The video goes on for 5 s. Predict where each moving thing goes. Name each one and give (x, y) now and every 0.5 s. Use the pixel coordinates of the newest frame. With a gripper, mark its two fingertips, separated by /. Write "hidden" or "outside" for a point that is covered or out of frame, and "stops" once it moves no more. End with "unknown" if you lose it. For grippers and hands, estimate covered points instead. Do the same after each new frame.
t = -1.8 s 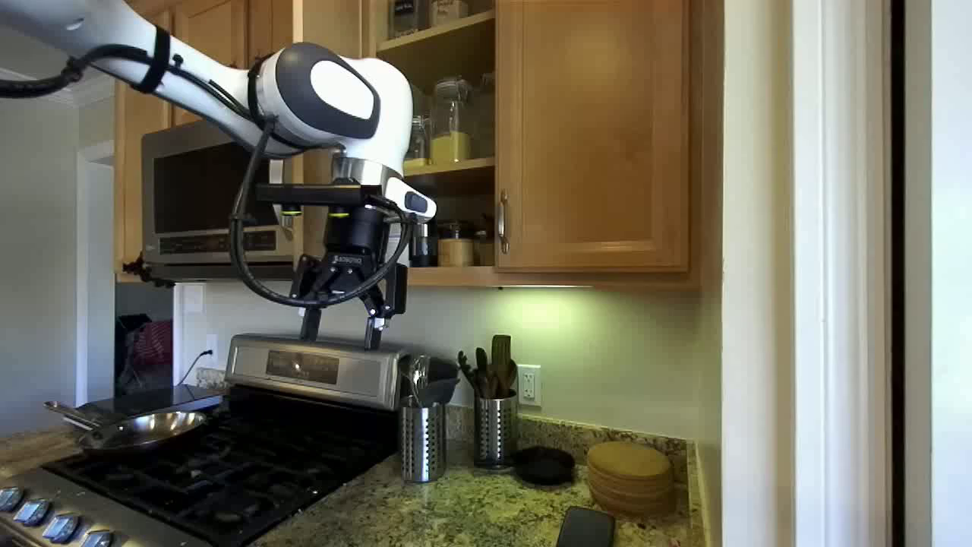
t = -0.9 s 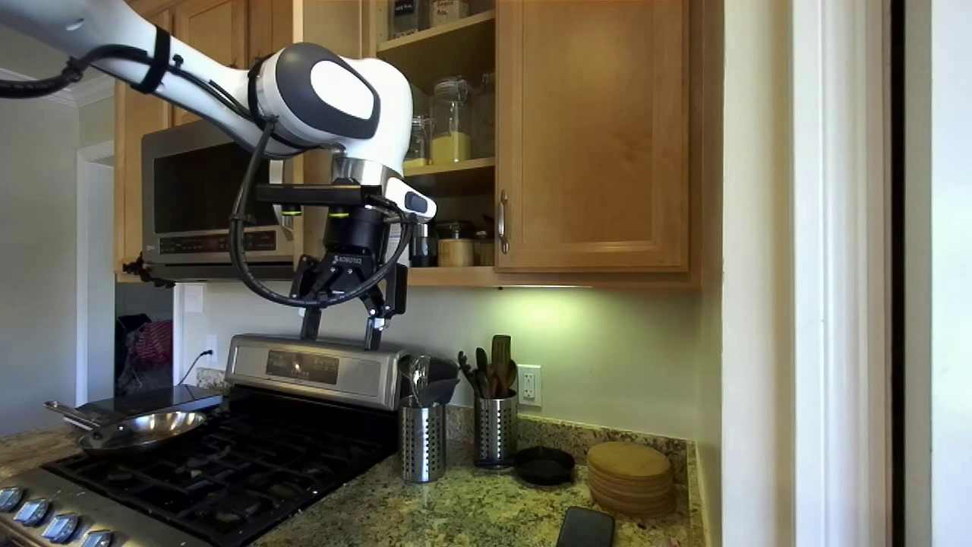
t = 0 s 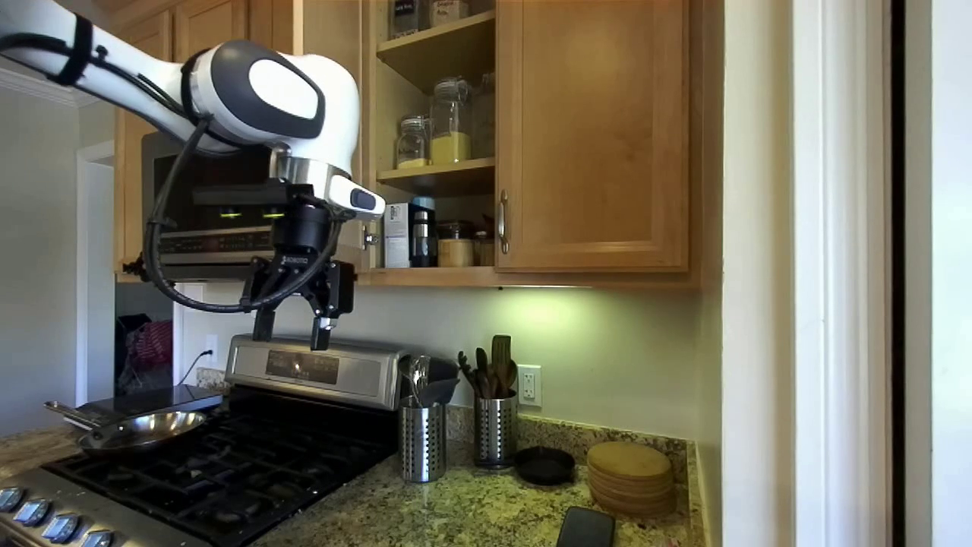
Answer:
wooden cabinet door: (328, 134) (328, 134) (328, 134) (328, 134) (329, 134) (339, 134) (355, 134) stops
gripper: (321, 351)/(267, 343) (290, 313)/(241, 304) (292, 283)/(251, 276) (297, 255)/(265, 247) (309, 236)/(278, 228) (326, 221)/(296, 218) (359, 214)/(329, 219) (370, 218)/(341, 228) (314, 248)/(276, 258) (307, 248)/(281, 254) (320, 249)/(316, 249)

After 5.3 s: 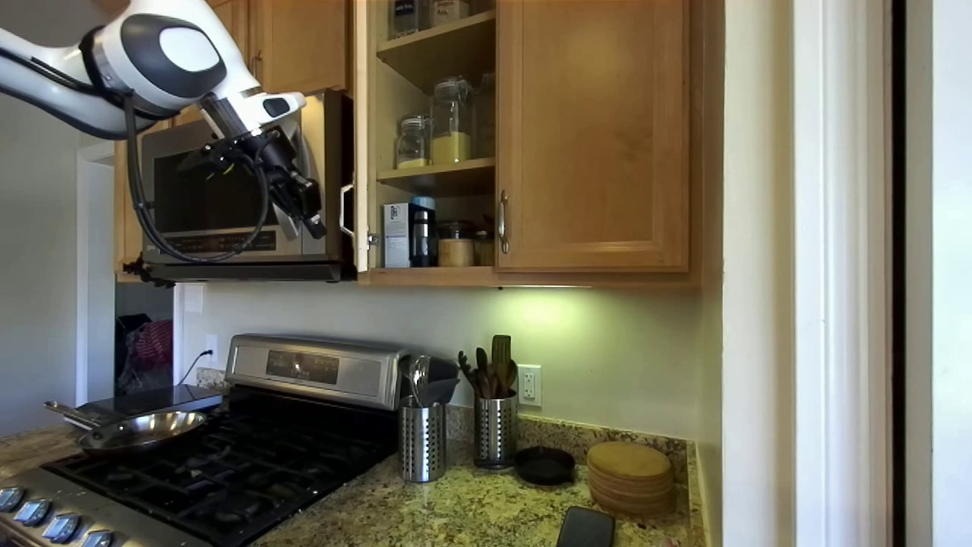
gripper: (323, 236)/(322, 236) (343, 220)/(342, 220) (353, 212)/(352, 213) (360, 207)/(359, 208) (359, 207)/(359, 208) (342, 215)/(341, 215) (326, 230)/(325, 233) (328, 220)/(320, 229) (338, 200)/(324, 213) stops

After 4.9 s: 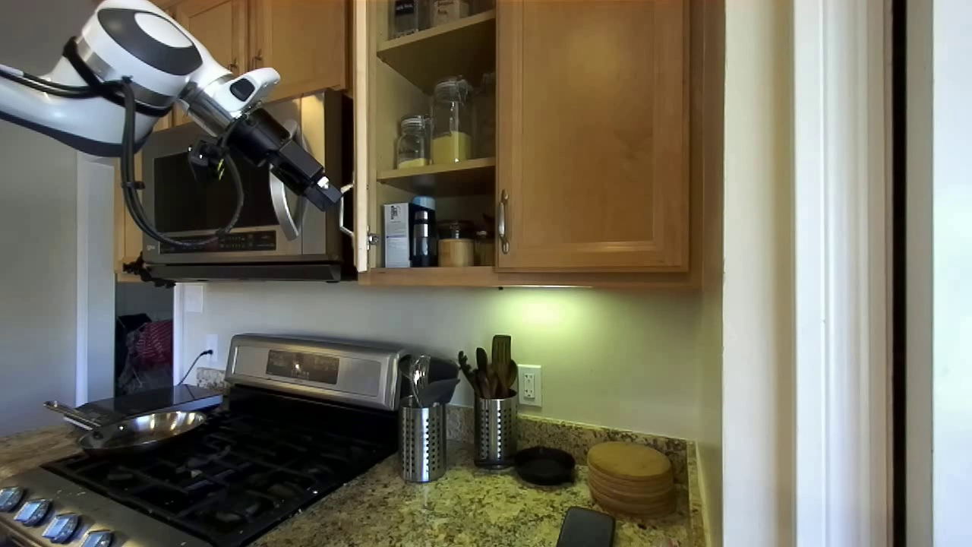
wooden cabinet door: (361, 134) (361, 134) (361, 134) (361, 134) (361, 134) (382, 134) (403, 134) (416, 134) (419, 134) stops
gripper: (339, 199)/(328, 207) (339, 202)/(328, 210) (330, 213)/(320, 221) (327, 214)/(316, 222) (340, 211)/(331, 218) (382, 211)/(374, 216) (427, 215)/(418, 220) (439, 207)/(429, 212) (447, 193)/(435, 204) (430, 202)/(412, 216) (407, 210)/(378, 225)

